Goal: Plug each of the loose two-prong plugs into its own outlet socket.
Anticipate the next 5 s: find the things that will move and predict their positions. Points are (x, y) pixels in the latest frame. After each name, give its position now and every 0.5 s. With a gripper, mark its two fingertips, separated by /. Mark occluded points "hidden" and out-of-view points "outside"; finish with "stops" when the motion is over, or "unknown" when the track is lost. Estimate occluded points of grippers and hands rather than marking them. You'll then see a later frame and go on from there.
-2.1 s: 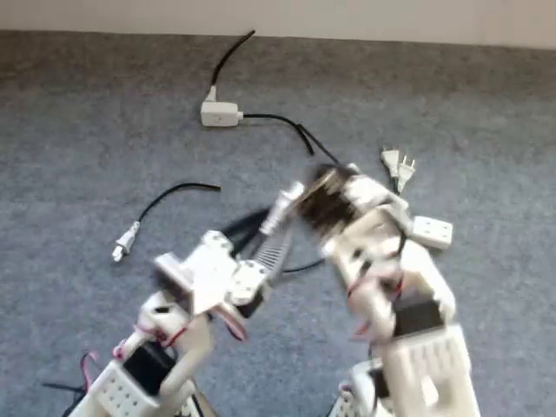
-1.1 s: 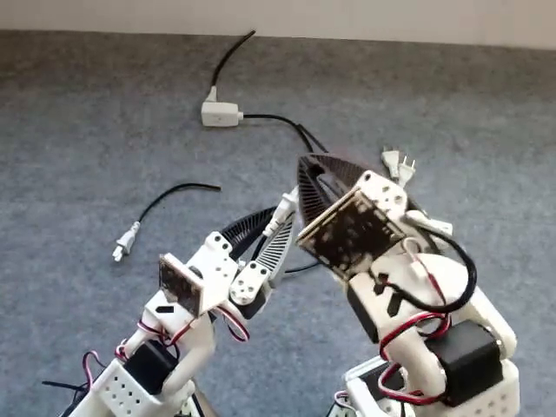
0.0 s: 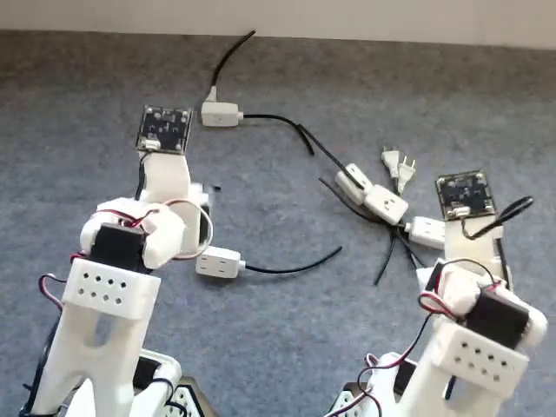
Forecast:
white outlet socket with curved black cord: (219, 262) (219, 261) (219, 257) (220, 254) stops
left gripper: (166, 219)/(183, 220) (157, 253)/(174, 254) (164, 256)/(182, 257) (171, 259)/(189, 260) (175, 260)/(192, 261) (176, 259)/(193, 260) (177, 259)/(194, 260) (177, 261)/(195, 262) (180, 259)/(197, 260) (187, 256)/(205, 257) (188, 255)/(205, 258)
right gripper: (462, 265)/(470, 264) (384, 274)/(392, 273) (364, 277)/(371, 275) (343, 279)/(351, 277) (334, 281)/(341, 278) stops

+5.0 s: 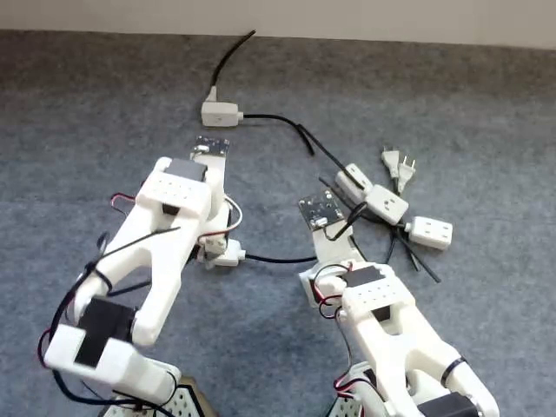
white outlet socket with curved black cord: (220, 252) (215, 248) (218, 240) (231, 237) (247, 240) stops
left gripper: (188, 255)/(205, 258) (181, 249)/(198, 253) (183, 241)/(200, 245) (191, 244)/(207, 251) (197, 251)/(213, 260) (185, 242)/(201, 251) (149, 242)/(165, 250) (145, 287)/(161, 295) (128, 294)/(143, 301) (134, 278)/(150, 286) (136, 270)/(157, 280)

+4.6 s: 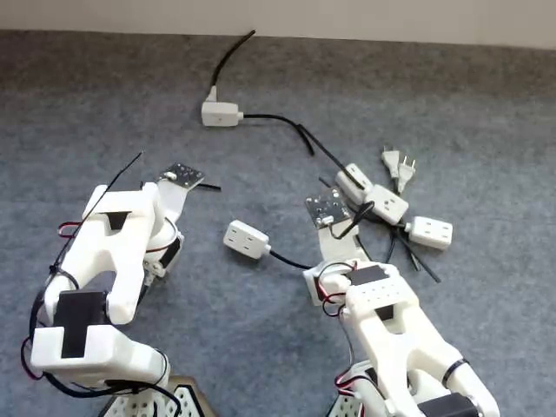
white two-prong plug with black cord: (155, 268) (157, 265) (160, 261) (162, 258) (162, 257) hidden hidden hidden hidden hidden (221, 177)
left gripper: (135, 275)/(151, 283) (137, 269)/(158, 279) (136, 264)/(164, 275) (135, 255)/(170, 267) (138, 256)/(173, 268) (143, 261)/(171, 272) (149, 263)/(167, 271) (149, 264)/(166, 272) (171, 245)/(187, 254) (203, 209)/(219, 217) (212, 177)/(231, 181)

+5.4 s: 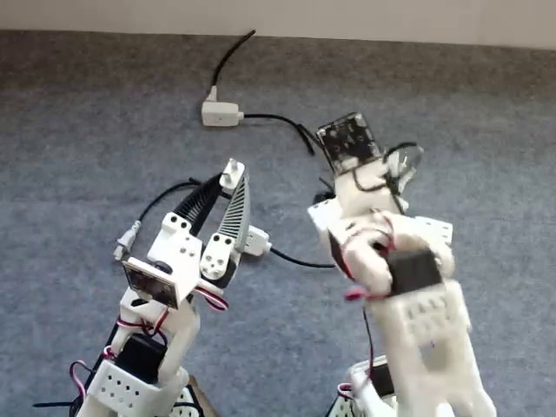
white two-prong plug with black cord: (232, 176) (240, 180) (253, 186) (256, 185) (253, 185) (199, 180) (131, 183) (118, 189) stops
white outlet socket with curved black cord: (247, 238) (247, 238) (247, 238) (247, 238) (247, 238) (247, 238) (247, 238) hidden hidden hidden (234, 218)
left gripper: (223, 173)/(244, 175) (231, 177)/(252, 179) (244, 182)/(265, 185) (247, 181)/(264, 185) (247, 179)/(261, 183) (191, 178)/(207, 177) (122, 183)/(136, 180) (111, 189)/(122, 187) stops
right gripper: (327, 195)/(334, 192) (254, 214)/(260, 207) (207, 234)/(212, 226) (257, 170)/(264, 165) (302, 149)/(309, 144) (293, 174)/(301, 169) (275, 245)/(289, 234) (246, 261)/(268, 240) (237, 250)/(257, 227) (233, 238)/(256, 223) (228, 226)/(256, 219)

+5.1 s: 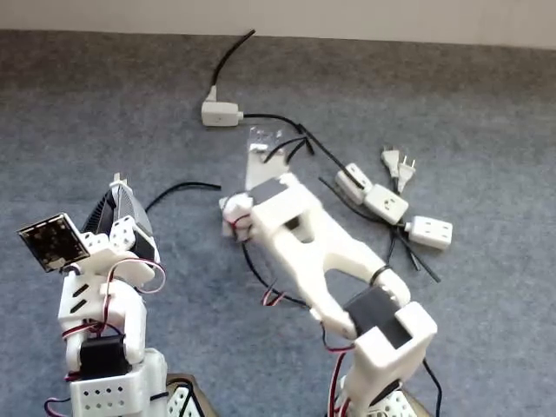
white two-prong plug with black cord: (118, 189) (144, 185) hidden hidden hidden hidden hidden hidden hidden hidden hidden
white outlet socket with curved black cord: (234, 218) (232, 217) (232, 217) (232, 217) (232, 217) (232, 217) (232, 217) (232, 217) (233, 217) (235, 216) (262, 237)
left gripper: (111, 189)/(122, 187) (138, 188)/(151, 184) (148, 194)/(164, 187) (171, 189)/(188, 185) (184, 190)/(200, 193) (190, 190)/(204, 200) (202, 194)/(211, 208) (211, 198)/(217, 214) (216, 201)/(222, 217) (218, 202)/(224, 217) (252, 222)/(256, 239)
right gripper: (227, 223)/(255, 218) (321, 177)/(350, 176) (359, 213)/(390, 214) (361, 223)/(393, 227) (363, 220)/(395, 226) stops

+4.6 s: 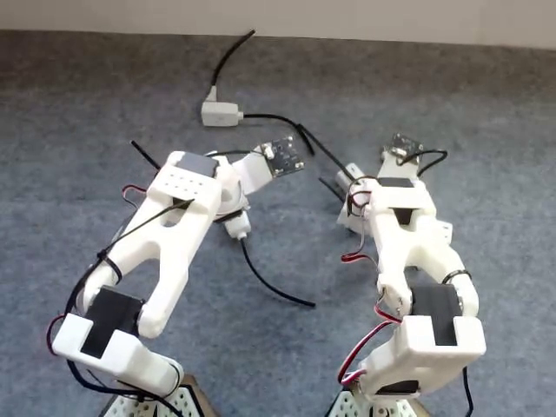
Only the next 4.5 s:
white outlet socket with curved black cord: (235, 216) (267, 243) (269, 280) (262, 284) (256, 288) (254, 289) (254, 289) (259, 287) (260, 279) (243, 259)
white outlet socket with black cord: (354, 183) (356, 183) (365, 187) stops
left gripper: (219, 202)/(225, 217) (259, 228)/(262, 245) (267, 258)/(266, 275) (266, 240)/(274, 260) (266, 222)/(282, 245) (257, 242)/(284, 250) (242, 275)/(275, 277) (242, 289)/(270, 285) (243, 284)/(268, 279) (227, 265)/(252, 260)
right gripper: (363, 220)/(395, 226) (368, 219)/(399, 227) (401, 215)/(422, 236) (412, 217)/(431, 239) (422, 218)/(439, 242) stops

